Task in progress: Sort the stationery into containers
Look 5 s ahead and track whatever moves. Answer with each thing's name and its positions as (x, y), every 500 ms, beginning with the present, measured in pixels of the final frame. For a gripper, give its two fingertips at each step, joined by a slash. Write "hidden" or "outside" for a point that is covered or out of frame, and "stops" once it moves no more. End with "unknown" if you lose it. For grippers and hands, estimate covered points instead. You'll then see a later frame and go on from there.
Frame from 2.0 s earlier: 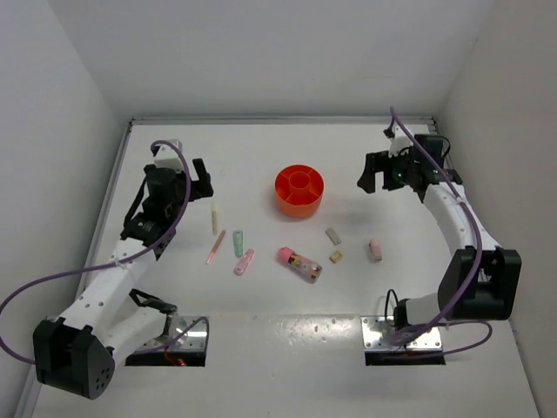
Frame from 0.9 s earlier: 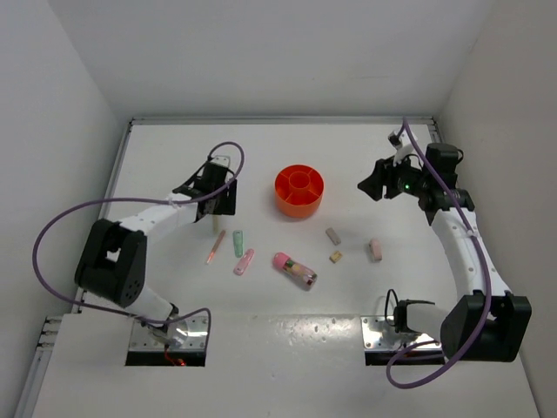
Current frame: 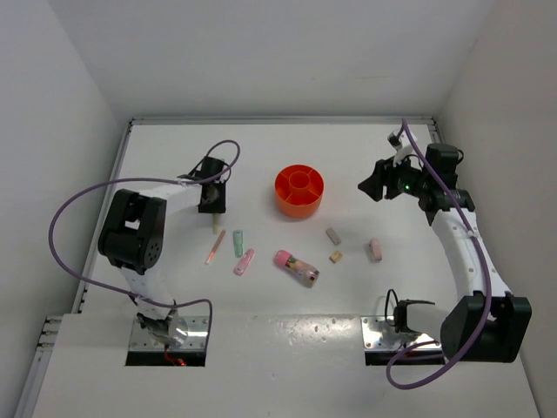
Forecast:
thin yellow pen: (214, 219) (216, 211) (251, 173) (279, 161) (283, 173) (281, 185) stops
thin pink pen: (216, 246) (216, 246) (216, 246) (216, 246) (216, 246) (216, 246) (216, 246) (216, 246) (217, 245) (230, 229) (267, 174)
robot's left gripper: (212, 212)/(219, 212) (214, 207)/(216, 207) (246, 154)/(248, 154) (278, 152)/(280, 152) (285, 164)/(287, 164) (273, 160)/(283, 161) (224, 190)/(247, 189) (217, 238)/(224, 239) (221, 237)/(224, 238) (235, 195)/(237, 195) (264, 161)/(265, 160)
robot's right gripper: (359, 185)/(372, 178) (359, 185)/(372, 178) (359, 185)/(372, 178) (359, 185)/(372, 178) (359, 185)/(372, 178) (359, 185)/(372, 178) (361, 187)/(363, 186) (353, 196)/(365, 186) (353, 196)/(364, 187) (358, 191)/(359, 191) (354, 197)/(356, 195)

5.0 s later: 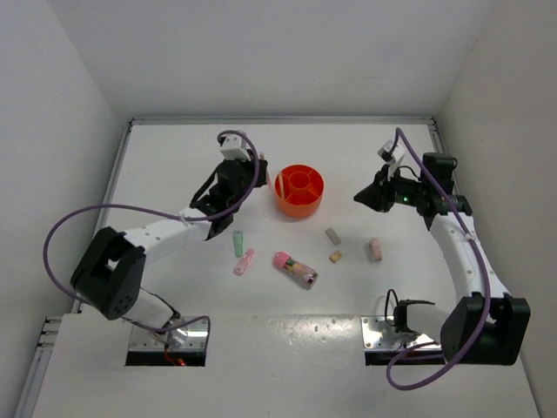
thin pink pen: (267, 173) (282, 171) hidden (285, 184) stops
pink-capped tube: (295, 269) (296, 267) (296, 268) (295, 268) (296, 267) (296, 267) (296, 265) (290, 211) (285, 177) hidden (298, 167)
robot's left gripper: (264, 161)/(266, 160) (279, 158)/(281, 158) (279, 165)/(288, 166) (275, 159)/(275, 159) (194, 204)/(220, 199) (196, 219)/(222, 216) (186, 219)/(212, 213) (173, 218)/(199, 210) stops
robot's right gripper: (354, 197)/(356, 195) (356, 193)/(356, 193) (356, 193)/(357, 192) (352, 199)/(357, 192) (297, 240)/(303, 217) (292, 268)/(298, 245) (284, 270)/(288, 254) (275, 246)/(278, 232) (280, 156)/(293, 146) (293, 139)/(307, 134) (286, 150)/(298, 145)

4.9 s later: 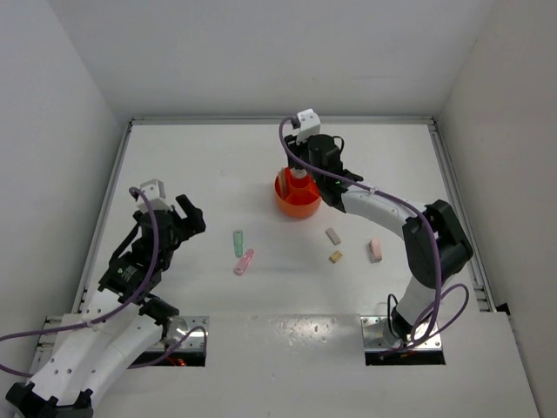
pink-capped tube: (298, 165) (298, 172) (302, 187) stops
green translucent cutter: (238, 243) (238, 243) (238, 243) (238, 243) (238, 243) (238, 243) (239, 243) (258, 234) (289, 212) (305, 199) hidden
robot's left gripper: (174, 219)/(200, 211) (175, 219)/(201, 211) (176, 219)/(202, 211) (206, 231)/(214, 230) (223, 237)/(241, 238) (230, 235)/(246, 236) (235, 233)/(247, 234) (247, 227)/(253, 227) (289, 196)/(295, 194) (297, 184)/(303, 180) (289, 189)/(294, 185)
robot's right gripper: (288, 146)/(300, 142) (287, 157)/(299, 152) (293, 176)/(305, 170) (289, 175)/(311, 164) (303, 158)/(320, 147) (311, 175)/(327, 164) (312, 174)/(328, 163) (322, 168)/(324, 167) (322, 172)/(333, 165) (326, 171)/(336, 164) (328, 170)/(339, 164)

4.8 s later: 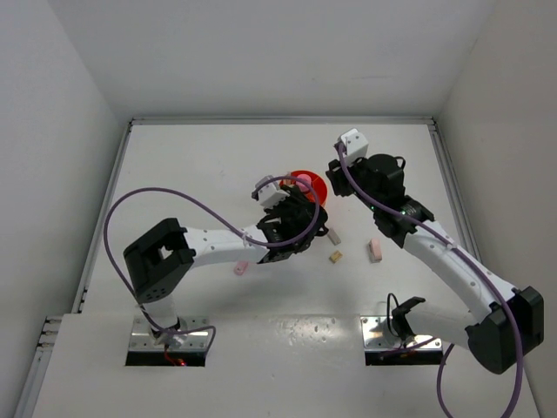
pink translucent cutter: (244, 262) (244, 262) (244, 262) (244, 262) (244, 262) (244, 262) (244, 262) (246, 265) (250, 269) (251, 270) (261, 251)
robot's left gripper: (290, 189)/(295, 186) (290, 192)/(295, 188) (284, 192)/(289, 188) (282, 193)/(287, 189) (282, 194)/(288, 189) (280, 195)/(288, 189) (282, 182)/(283, 182) (244, 238)/(253, 240) (244, 259)/(258, 265) (249, 258)/(262, 265) (255, 261)/(259, 263)
robot's right gripper: (327, 171)/(338, 165) (329, 170)/(339, 163) (330, 169)/(340, 163) (329, 169)/(340, 163) (330, 169)/(341, 162) (330, 169)/(341, 162) (335, 168)/(337, 167) (323, 185)/(327, 180) stops

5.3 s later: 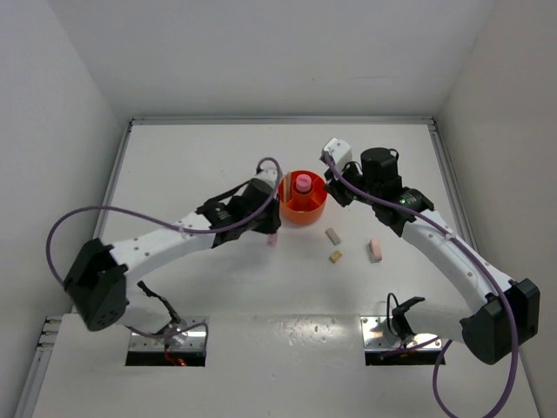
pink translucent cutter: (272, 233) hidden hidden hidden hidden hidden (297, 209) stops
pink mini stapler: (375, 250) (375, 250) (375, 250) (375, 250) (375, 250) (375, 250) (375, 250) (375, 250) (374, 247) (343, 179) (321, 180)
robot's left gripper: (275, 222)/(279, 223) (291, 181)/(296, 180) (293, 179)/(298, 178) (291, 189)/(296, 188) (287, 193)/(299, 191) (291, 180)/(291, 180) (236, 211)/(262, 215) (235, 219)/(261, 224) stops
robot's right gripper: (324, 187)/(326, 185) (327, 184)/(328, 183) (327, 183)/(328, 182) (328, 183)/(328, 182) (326, 185)/(330, 180) (344, 192)/(356, 183) (368, 236)/(377, 230) (369, 244)/(383, 237) (370, 246)/(376, 243) (343, 175)/(348, 172) (320, 175)/(325, 175)

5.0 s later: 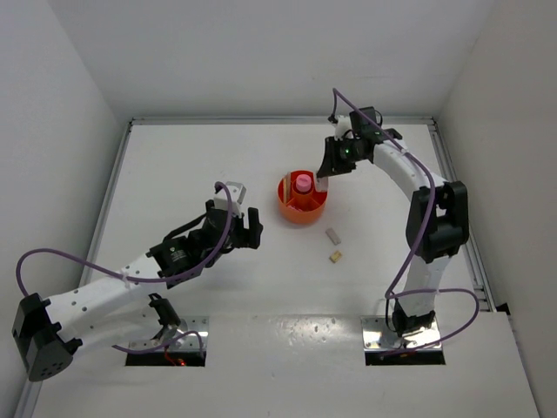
pink translucent cutter: (297, 209) (297, 209) (297, 209) (297, 209) (297, 209) (297, 209) (297, 209) (297, 209) (297, 209) (288, 207) (285, 206)
pink mini stapler: (321, 180) (319, 196) (318, 198) (318, 198) (318, 198) (318, 198) (318, 198) (318, 198) (318, 198) (312, 199) (310, 200)
grey eraser: (333, 236) (333, 236) (333, 236) (333, 236) hidden hidden hidden (312, 171) (306, 171) hidden hidden
robot's right gripper: (320, 175)/(325, 175) (318, 177)/(325, 176) (327, 181)/(327, 181) (342, 250)/(349, 242) (334, 245)/(344, 235) (332, 236)/(339, 231) (348, 208)/(350, 206) (317, 167)/(319, 165) (307, 173)/(309, 171) (301, 179)/(307, 173) (316, 162)/(316, 161)

